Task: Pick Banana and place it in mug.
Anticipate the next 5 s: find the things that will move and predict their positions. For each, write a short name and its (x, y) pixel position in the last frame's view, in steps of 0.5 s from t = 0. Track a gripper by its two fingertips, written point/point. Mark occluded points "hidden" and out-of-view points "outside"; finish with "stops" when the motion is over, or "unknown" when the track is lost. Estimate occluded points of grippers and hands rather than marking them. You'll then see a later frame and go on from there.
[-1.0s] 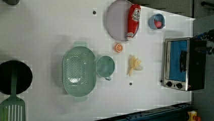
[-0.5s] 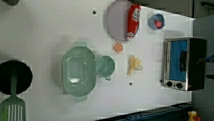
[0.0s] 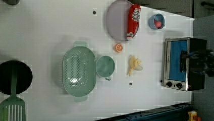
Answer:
peeled toy banana: (135, 65) (135, 65) (135, 65) (134, 66) (136, 73) (136, 68) stops
robot gripper: (183, 56)/(187, 71) (157, 59)/(161, 64) (145, 60)/(148, 61) (134, 61)/(138, 62) (133, 65)/(136, 67) (141, 61)/(144, 62) (170, 52)/(173, 53) (157, 60)/(160, 61) (132, 64)/(135, 66) (112, 69)/(115, 69) (109, 68)/(113, 68)

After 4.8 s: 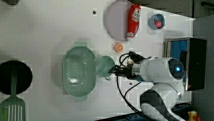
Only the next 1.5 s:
robot gripper: (109, 72)/(112, 71) (110, 64)/(113, 64) outside outside

